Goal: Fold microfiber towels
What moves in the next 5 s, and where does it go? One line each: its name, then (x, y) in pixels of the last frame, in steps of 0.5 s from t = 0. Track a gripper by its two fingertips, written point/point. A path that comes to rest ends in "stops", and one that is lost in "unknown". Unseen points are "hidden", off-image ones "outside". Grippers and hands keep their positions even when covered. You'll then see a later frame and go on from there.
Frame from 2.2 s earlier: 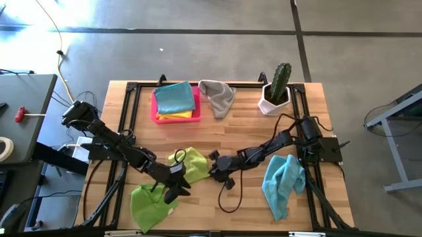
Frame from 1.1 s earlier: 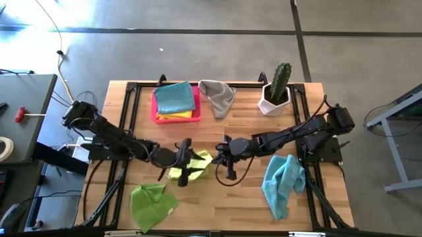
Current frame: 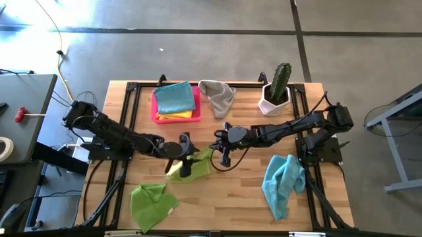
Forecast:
yellow-green microfiber towel: (191, 167) (196, 169) (199, 170) (199, 170) (200, 170) (200, 170) (200, 170) (201, 168) (205, 156) (210, 145) (213, 134)
robot's left gripper: (202, 153)/(202, 161) (193, 184)/(190, 191) (192, 183)/(190, 191) (197, 167)/(197, 175) (207, 150)/(209, 157) (203, 173)/(201, 180) (194, 186)/(193, 193) (192, 191)/(192, 192) (187, 174)/(187, 174) (187, 137)/(187, 137) (190, 133)/(190, 133)
robot's right gripper: (210, 147)/(210, 147) (214, 144)/(214, 144) (214, 143)/(214, 143) (214, 145)/(214, 145) (213, 147)/(213, 147) (212, 143)/(212, 143) (212, 142)/(212, 142) (212, 143)/(212, 143) (221, 149)/(221, 149) (233, 135)/(233, 135) (238, 127)/(238, 127)

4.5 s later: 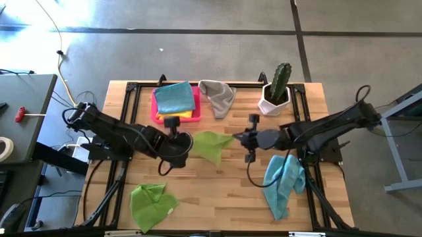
yellow-green microfiber towel: (210, 145) (213, 134) (216, 123) (219, 122) (222, 136) (224, 150) (225, 157) (224, 155) (223, 154) (222, 151) (222, 150)
robot's left gripper: (187, 137)/(187, 137) (190, 133)/(190, 133) (187, 106)/(187, 106) (191, 145)/(191, 145) (194, 187)/(194, 187) (192, 176)/(192, 176) (196, 149)/(196, 149) (198, 140)/(198, 140) (198, 139)/(198, 139) (197, 131)/(196, 136) (192, 145)/(191, 150)
robot's right gripper: (233, 135)/(233, 135) (238, 127)/(238, 127) (245, 104)/(245, 104) (249, 139)/(249, 139) (252, 177)/(252, 177) (250, 176)/(250, 176) (250, 152)/(250, 152) (248, 144)/(248, 144) (248, 143)/(248, 142) (249, 145)/(249, 139) (248, 152)/(250, 146)

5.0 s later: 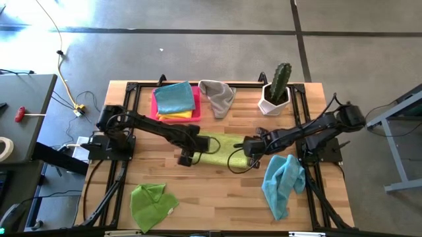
yellow-green microfiber towel: (222, 150) (222, 153) (222, 156) (223, 157) (224, 156) (225, 156) (239, 154) (238, 155) (234, 156) stops
robot's left gripper: (192, 145)/(191, 150) (195, 149)/(195, 154) (196, 163)/(196, 168) (199, 164)/(199, 169) (199, 162)/(199, 168) (194, 162)/(194, 167) (193, 163)/(193, 168) (193, 162)/(194, 167) (198, 159)/(199, 164) (200, 158)/(201, 163) (202, 158)/(202, 163)
robot's right gripper: (248, 152)/(250, 146) (248, 156)/(252, 152) (246, 156)/(253, 153) (243, 158)/(248, 155) (245, 157)/(246, 156) (251, 155)/(251, 155) (266, 147)/(266, 147) (253, 145)/(253, 145) (238, 153)/(238, 153) (230, 156)/(230, 156) (224, 161)/(228, 157)

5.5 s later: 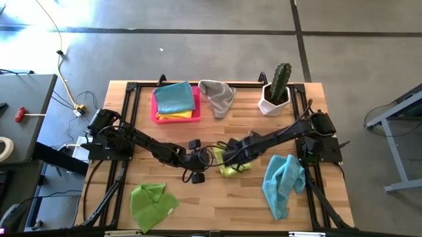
yellow-green microfiber towel: (232, 158) (232, 157) (231, 157) (231, 157) (231, 157) (231, 157) (231, 157) (232, 157) (234, 157) (236, 160) (235, 147)
robot's left gripper: (208, 159)/(209, 165) (213, 155)/(214, 160) (213, 150)/(215, 153) (213, 151)/(215, 154) (212, 154)/(215, 156) (212, 155)/(215, 157) (210, 155)/(213, 157) (215, 155)/(222, 156) (222, 154)/(229, 155) (225, 155)/(225, 156) (232, 143)/(232, 143)
robot's right gripper: (242, 153)/(245, 148) (249, 151)/(252, 146) (251, 152)/(252, 147) (253, 148)/(254, 142) (257, 142)/(258, 137) stops

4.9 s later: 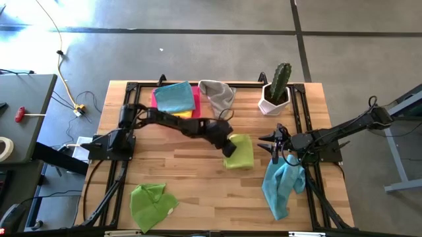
yellow-green microfiber towel: (238, 151) (212, 120) (192, 106) (179, 102) (175, 101) stops
green microfiber towel with white tag: (152, 206) (152, 206) (152, 206) (152, 206) (152, 206) (152, 206) (152, 206) (152, 206) (154, 205) (179, 187) (215, 175)
robot's left gripper: (232, 146)/(233, 146) (211, 114)/(211, 114) (185, 96)/(185, 96) (168, 96)/(168, 96) (164, 96)/(165, 97) (166, 91)/(173, 96) (173, 132)/(179, 140) (150, 182)/(156, 190) (140, 203)/(146, 212) (170, 183)/(174, 192) (216, 167)/(218, 177)

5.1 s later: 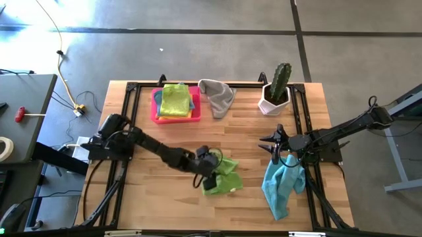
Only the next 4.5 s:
robot's left gripper: (218, 165)/(220, 174) (214, 181)/(214, 192) (214, 158)/(217, 168) (214, 166)/(219, 175) (212, 172)/(217, 180) (212, 172)/(217, 181) (211, 175)/(216, 184) (211, 176)/(215, 185) (211, 174)/(214, 184) (218, 157)/(221, 168)
robot's right gripper: (258, 145)/(259, 140) (258, 145)/(260, 140) (258, 145)/(259, 140) (258, 143)/(260, 138) (254, 150)/(255, 144) (248, 160)/(247, 154) (239, 165)/(238, 159) (233, 164)/(232, 159) (232, 163)/(232, 163) (239, 157)/(239, 157)

